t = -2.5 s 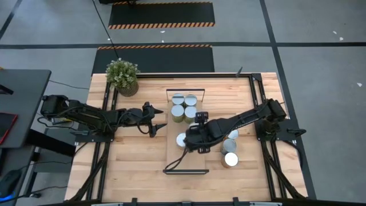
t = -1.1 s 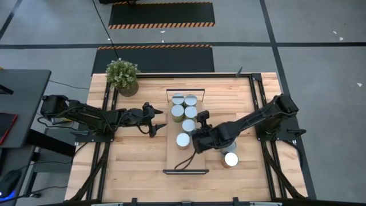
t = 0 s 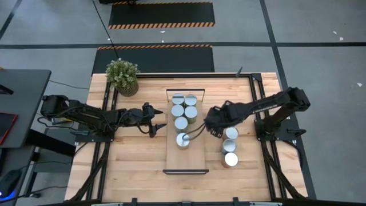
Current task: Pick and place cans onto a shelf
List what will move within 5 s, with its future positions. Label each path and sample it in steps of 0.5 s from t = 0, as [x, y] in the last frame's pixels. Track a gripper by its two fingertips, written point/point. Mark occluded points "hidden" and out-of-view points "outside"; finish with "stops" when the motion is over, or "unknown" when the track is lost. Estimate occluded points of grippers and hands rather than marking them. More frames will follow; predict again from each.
orange can with silver lid: [230, 135] [232, 135] [233, 135] [222, 133] [209, 131] [198, 130] [194, 129] stops
robot's right gripper: [215, 124]/[222, 113] [223, 132]/[231, 122] [229, 139]/[237, 129] [230, 137]/[237, 127] [213, 129]/[219, 119] [200, 136]/[202, 123] [197, 135]/[197, 121] [196, 134]/[197, 120] [205, 132]/[208, 118] [202, 130]/[204, 116] [212, 135]/[216, 121]

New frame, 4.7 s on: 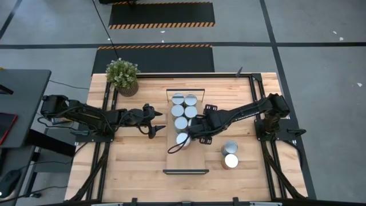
teal can with silver lid: [229, 149] [229, 149] [233, 149] [236, 149] [236, 147] [231, 146] [218, 144] [212, 145] stops
robot's right gripper: [203, 130]/[206, 116] [214, 142]/[219, 129] [225, 149]/[232, 137] [232, 153]/[239, 141] [233, 151]/[239, 140] [229, 148]/[234, 137] [219, 146]/[224, 135] [214, 144]/[218, 132] [217, 150]/[218, 135] [216, 146]/[217, 131] [226, 143]/[226, 127]

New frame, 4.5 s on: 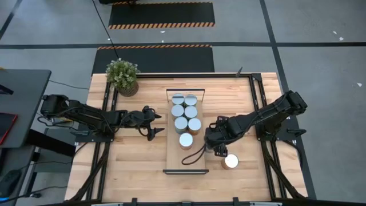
orange can with silver lid: [186, 141] [186, 141] [186, 141] [186, 141] [186, 141] [186, 141] [186, 141] [186, 141] [185, 144] [183, 153] [183, 153]
robot's left gripper: [162, 117]/[165, 129] [162, 118]/[164, 130] [161, 119]/[164, 130] [163, 115]/[167, 125] [166, 124]/[168, 136] [167, 122]/[171, 134] [171, 122]/[177, 135] [171, 123]/[178, 135] [174, 124]/[180, 137] [174, 131]/[178, 144] [172, 134]/[176, 148]
robot's right gripper: [216, 146]/[217, 131] [225, 143]/[226, 128] [230, 150]/[231, 134] [220, 157]/[222, 141] [210, 151]/[212, 135] [199, 141]/[196, 126] [200, 139]/[195, 126] [194, 138]/[189, 127] [190, 138]/[185, 127] [189, 143]/[184, 131] [201, 145]/[201, 129]

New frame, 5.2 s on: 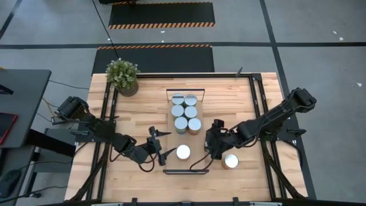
teal can with silver lid: [212, 144] [212, 144] [212, 144] [207, 144] [202, 145] [199, 145] [199, 144] [196, 142] [186, 138] stops
robot's right gripper: [205, 147]/[206, 132] [207, 149]/[210, 135] [209, 148]/[212, 136] [203, 148]/[202, 135] [198, 151]/[196, 137] [197, 152]/[195, 137] [197, 151]/[195, 135] [209, 147]/[211, 132] [208, 144]/[211, 129] [218, 159]/[221, 144] [224, 162]/[229, 149]

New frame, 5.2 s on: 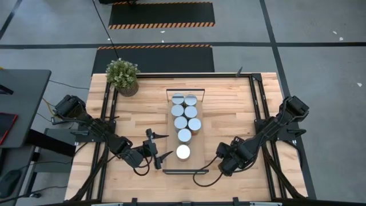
orange can with silver lid: hidden hidden hidden [202, 141] [199, 140] [196, 139] [196, 139] [196, 139] [194, 139] stops
robot's left gripper: [169, 136]/[173, 151] [169, 136]/[173, 150] [168, 134]/[173, 148] [170, 137]/[173, 152] [169, 138]/[174, 152] [169, 139]/[173, 153] [169, 139]/[173, 154] [169, 140]/[173, 154] [169, 140]/[173, 154] [160, 128]/[168, 139] [165, 126]/[173, 137]
robot's right gripper: [225, 164]/[231, 151] [231, 169]/[237, 156] [226, 158]/[231, 145] [211, 150]/[213, 136] [202, 145]/[203, 131] [198, 147]/[198, 133] [197, 145]/[197, 130] [208, 144]/[209, 130] [203, 141]/[202, 127] [208, 139]/[209, 125] [211, 139]/[212, 125]

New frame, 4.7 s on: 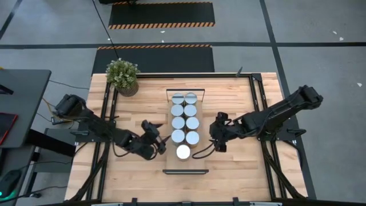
robot's left gripper: [163, 125]/[171, 136] [165, 128]/[171, 140] [163, 127]/[169, 141] [165, 125]/[167, 139] [149, 116]/[150, 129] [142, 114]/[143, 128] [140, 116]/[139, 130] [141, 124]/[138, 139] stops
robot's right gripper: [209, 140]/[210, 126] [213, 137]/[215, 122] [218, 135]/[217, 121] [221, 134]/[219, 119] [225, 131]/[223, 117] [231, 132]/[227, 117] [234, 129]/[230, 115] stops

